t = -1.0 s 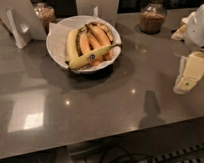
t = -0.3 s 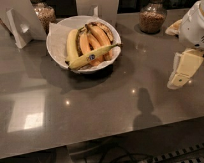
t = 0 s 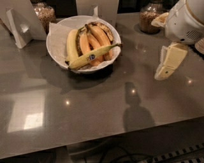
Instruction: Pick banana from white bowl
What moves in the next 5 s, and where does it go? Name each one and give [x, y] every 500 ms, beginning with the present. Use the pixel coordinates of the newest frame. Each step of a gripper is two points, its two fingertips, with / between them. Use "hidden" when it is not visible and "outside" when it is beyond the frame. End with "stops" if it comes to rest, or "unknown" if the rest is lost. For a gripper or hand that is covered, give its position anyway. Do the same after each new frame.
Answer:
robot gripper: [157, 78]/[152, 24] [141, 67]/[134, 15] [132, 61]/[123, 11] [120, 62]/[107, 12] [106, 61]/[91, 17] [95, 58]/[85, 36] [94, 62]/[84, 39] [95, 65]/[84, 41] [96, 65]/[87, 43] [99, 64]/[91, 46] [100, 62]/[94, 47]

